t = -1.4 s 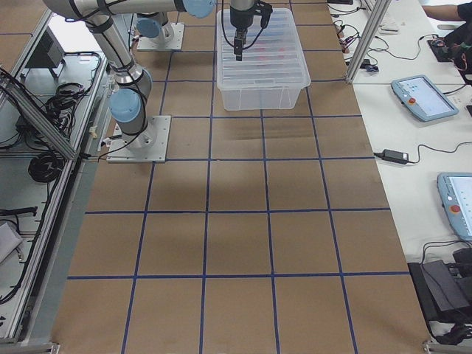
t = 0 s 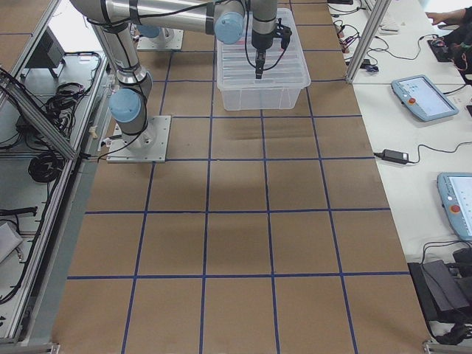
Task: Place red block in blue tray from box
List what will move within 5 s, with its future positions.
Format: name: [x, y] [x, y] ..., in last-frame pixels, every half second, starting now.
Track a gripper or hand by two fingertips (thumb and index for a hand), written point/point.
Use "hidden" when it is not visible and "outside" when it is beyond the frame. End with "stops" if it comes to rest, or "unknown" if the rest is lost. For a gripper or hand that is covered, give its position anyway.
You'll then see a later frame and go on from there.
clear plastic box lid: [260, 47] [260, 47] [260, 47] [260, 47] [260, 48] [260, 51] [262, 59] [262, 66] [263, 73] stops
person's hand: [428, 13]/[431, 22] [433, 22]/[434, 28] [439, 30]/[437, 33] [442, 34]/[439, 36] stops
robot's right gripper: [260, 63]/[258, 78] [266, 75]/[265, 90] [267, 82]/[266, 98] [267, 85]/[266, 100] [268, 87]/[267, 102] [271, 92]/[270, 107] [272, 100]/[272, 116] [273, 110]/[275, 126] [274, 117]/[277, 134] stops

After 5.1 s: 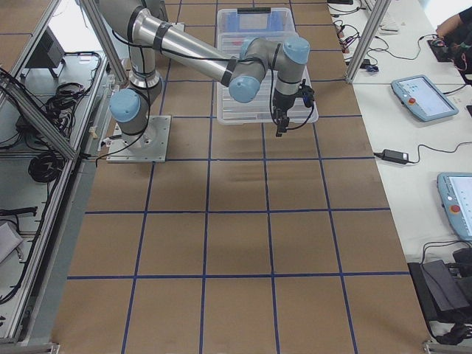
robot's left gripper: outside outside [264, 8]/[263, 17] [261, 23]/[260, 32] [259, 30]/[258, 39] [260, 36]/[259, 45] [260, 39]/[259, 48] [260, 42]/[259, 50] [262, 43]/[262, 47] [266, 33]/[265, 37] [264, 14]/[265, 17]
robot's right gripper: [275, 120]/[278, 136] [275, 120]/[278, 136] [275, 120]/[278, 136] [274, 114]/[277, 130] [266, 98]/[266, 113] [258, 79]/[256, 94] [254, 71]/[251, 86] stops

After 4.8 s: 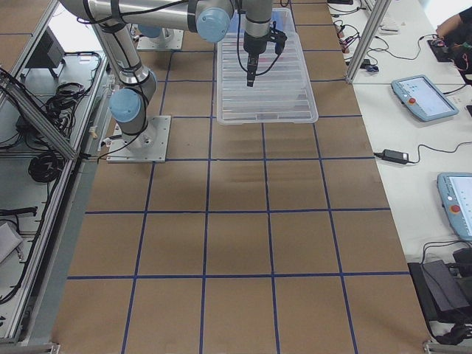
person's hand: [442, 34]/[439, 37] [442, 34]/[439, 37] [442, 34]/[439, 37] [442, 34]/[439, 37] [442, 34]/[439, 37] [442, 34]/[439, 37] [441, 29]/[439, 33] [438, 19]/[438, 25] [435, 9]/[438, 17] [440, 7]/[442, 14] [449, 8]/[447, 14]
robot's left gripper: [265, 22]/[265, 25] outside/[264, 2] [258, 1]/[259, 3] [252, 14]/[253, 16] [251, 15]/[252, 18] outside/[257, 0] outside outside stops
robot's right gripper: [252, 71]/[250, 86] [252, 71]/[250, 86] [252, 71]/[250, 86] [253, 72]/[251, 87] [254, 72]/[252, 87] [255, 77]/[254, 93] [261, 101]/[262, 118] [268, 128]/[271, 147] [270, 130]/[273, 149] [268, 126]/[271, 145] [268, 124]/[270, 143]

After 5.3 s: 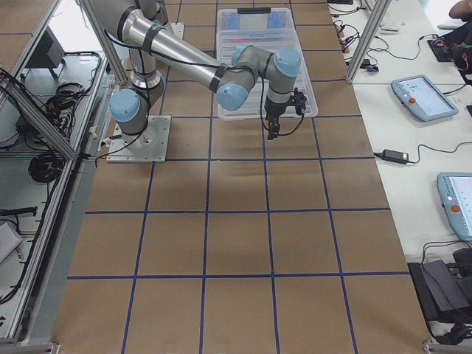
clear plastic box lid: [263, 72] [262, 64] [261, 56] [260, 50] stops
person's hand: [454, 9]/[450, 14] [457, 7]/[453, 7] [459, 5]/[456, 3] [459, 5]/[456, 3] [458, 5]/[454, 4] [453, 7]/[448, 7] [437, 12]/[431, 15] [423, 18]/[416, 23] stops
robot's right gripper: [268, 121]/[270, 139] [270, 110]/[270, 127] [270, 99]/[269, 115] [270, 93]/[268, 108] [269, 91]/[267, 106] [269, 89]/[267, 104] [269, 88]/[267, 103] [269, 75]/[267, 90] [255, 49]/[252, 65] [250, 49]/[248, 64] [249, 51]/[247, 66]

